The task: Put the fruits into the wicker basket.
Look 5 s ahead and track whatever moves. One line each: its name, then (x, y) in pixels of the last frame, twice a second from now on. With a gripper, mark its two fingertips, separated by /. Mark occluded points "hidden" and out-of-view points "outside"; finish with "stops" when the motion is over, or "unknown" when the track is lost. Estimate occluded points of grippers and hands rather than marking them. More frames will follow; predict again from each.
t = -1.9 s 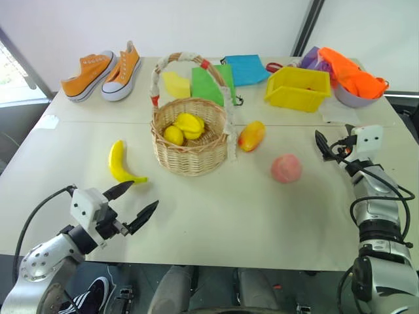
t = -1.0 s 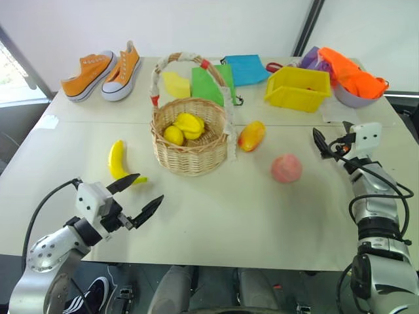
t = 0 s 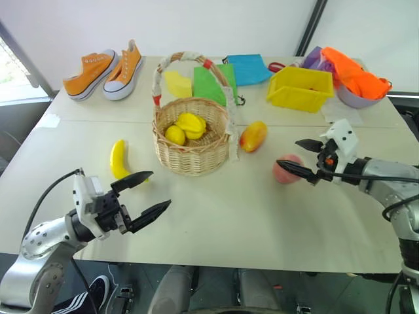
pink peach: (287, 169) (289, 167) (286, 166) (239, 144) (191, 123) (208, 135) (212, 139) stops
left gripper: (154, 172)/(172, 200) (155, 177)/(172, 204) (153, 175)/(171, 203) (138, 167)/(160, 191) (123, 159)/(149, 179) (128, 159)/(153, 179) (136, 161)/(160, 182) (139, 163)/(163, 184) (142, 164)/(166, 184) (143, 163)/(167, 183) (144, 162)/(168, 182)
right gripper: (276, 161)/(295, 143) (276, 171)/(292, 154) (274, 167)/(289, 152) (225, 149)/(243, 127) (176, 131)/(196, 102) (213, 147)/(229, 121) (232, 137)/(253, 122) (238, 127)/(254, 119) (240, 130)/(256, 116) (242, 128)/(260, 115) (245, 126)/(264, 114)

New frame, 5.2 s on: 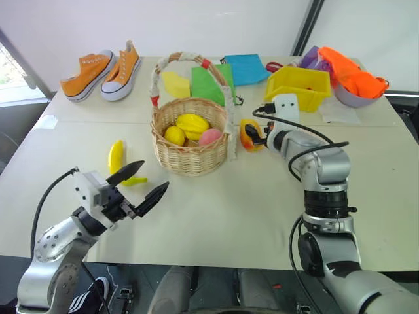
orange-yellow mango: (251, 135) (255, 131) (260, 127) (280, 152) (197, 132) (171, 105) (180, 122) (186, 135) stops
yellow banana: (121, 166) (121, 166) (121, 166) (121, 166) (121, 166) (121, 166) (121, 166) (121, 166) (122, 166) (120, 163) (123, 149)
left gripper: (145, 161)/(169, 181) (147, 160)/(172, 180) (148, 162)/(173, 182) (145, 158)/(170, 180) (132, 158)/(155, 177) (127, 160)/(152, 178) (116, 157)/(132, 166) (103, 154)/(108, 151) (110, 160)/(123, 158) (113, 164)/(134, 162) (112, 147)/(131, 148)
right gripper: (246, 125)/(265, 114) (242, 131)/(258, 114) (249, 130)/(263, 114) (270, 162)/(286, 147) (192, 148)/(214, 124) (164, 118)/(185, 100) (194, 150)/(206, 118) (230, 183)/(232, 141) (230, 182)/(232, 142) (227, 178)/(231, 139) (228, 170)/(234, 134)

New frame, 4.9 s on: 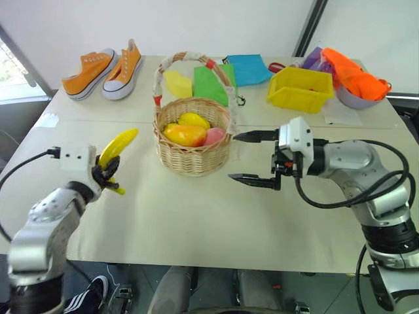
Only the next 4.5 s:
pink peach: (214, 138) (214, 138) (213, 136) (213, 136) (213, 136) (222, 133) (232, 130) (283, 136) (330, 146) (352, 150)
orange-yellow mango: (186, 135) (186, 135) (186, 133) (186, 133) (186, 133) (194, 130) (204, 126) (261, 130) (313, 136) (337, 138)
yellow banana: (112, 157) (167, 116) (180, 107) (189, 120) (200, 121) (216, 125) (228, 124) (286, 131) (340, 142) (365, 147)
wicker basket: (192, 130) (192, 130) (194, 128) (195, 126) (195, 126) (203, 125) (212, 122) (269, 127) (322, 134) (346, 137)
yellow lemon: (174, 133) (174, 133) hidden (175, 130) (175, 130) (181, 128) (190, 126) (244, 127) (294, 131) (316, 132)
yellow starfruit: (194, 124) (194, 124) (194, 122) (194, 122) (194, 122) (201, 120) (208, 118) (264, 120) (315, 126) (338, 129)
left gripper: (101, 156)/(119, 156) (155, 113)/(176, 117) (172, 103)/(188, 109) (163, 96)/(191, 103) (116, 135)/(142, 154) (105, 143)/(131, 162) (105, 143)/(130, 162) (141, 140)/(161, 161) (178, 141)/(193, 165) (192, 143)/(205, 169)
right gripper: (228, 175)/(232, 137) (228, 153)/(240, 122) (228, 149)/(242, 119) (227, 148)/(242, 118) (230, 122)/(253, 105) (235, 115)/(251, 106) (245, 103)/(253, 100) (305, 110)/(313, 108) (360, 119)/(368, 118) (375, 123)/(414, 120)

